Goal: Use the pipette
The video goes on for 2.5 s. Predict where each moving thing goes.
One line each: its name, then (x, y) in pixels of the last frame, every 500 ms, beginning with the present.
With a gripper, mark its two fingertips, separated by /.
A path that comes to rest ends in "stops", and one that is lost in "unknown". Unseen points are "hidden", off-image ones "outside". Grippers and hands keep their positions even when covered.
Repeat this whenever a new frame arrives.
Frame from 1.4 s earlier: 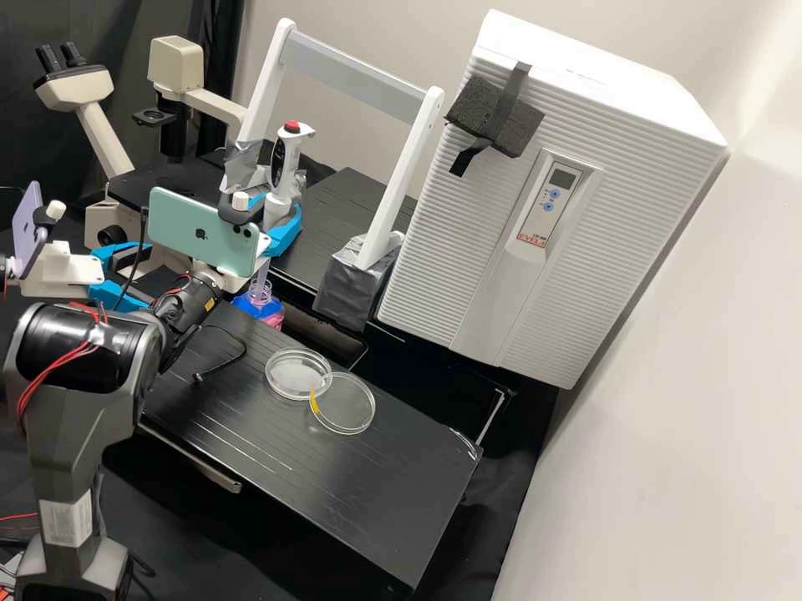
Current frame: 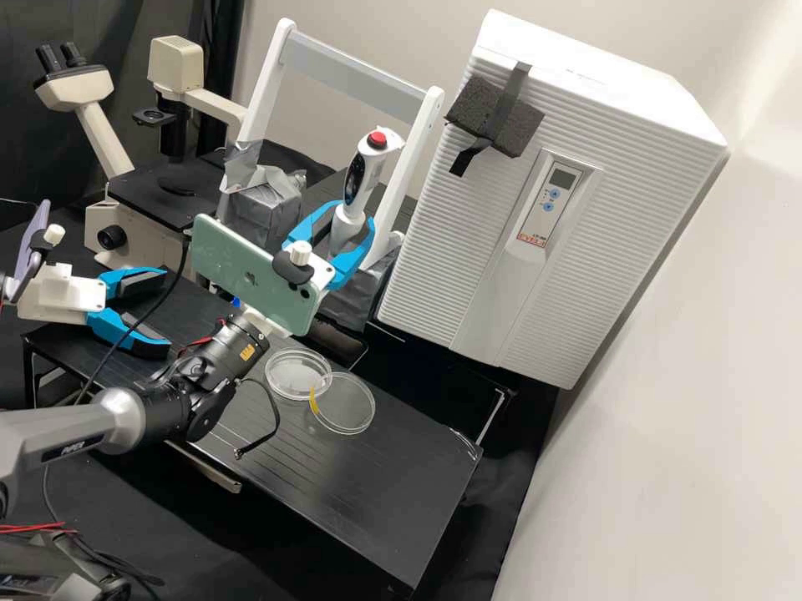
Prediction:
white pipette with red button: (350, 215) (350, 225) (338, 231) (328, 210) (320, 181) (313, 158)
robot's left gripper: (144, 346)/(149, 276) (144, 350)/(153, 279) (145, 349)/(154, 278) (144, 350)/(154, 279) (150, 282)/(151, 216) (156, 228)/(136, 163)
robot's right gripper: (370, 229)/(339, 208) (372, 240)/(340, 219) (358, 249)/(325, 230) (360, 252)/(328, 233) (339, 217)/(306, 200) (334, 150)/(303, 139)

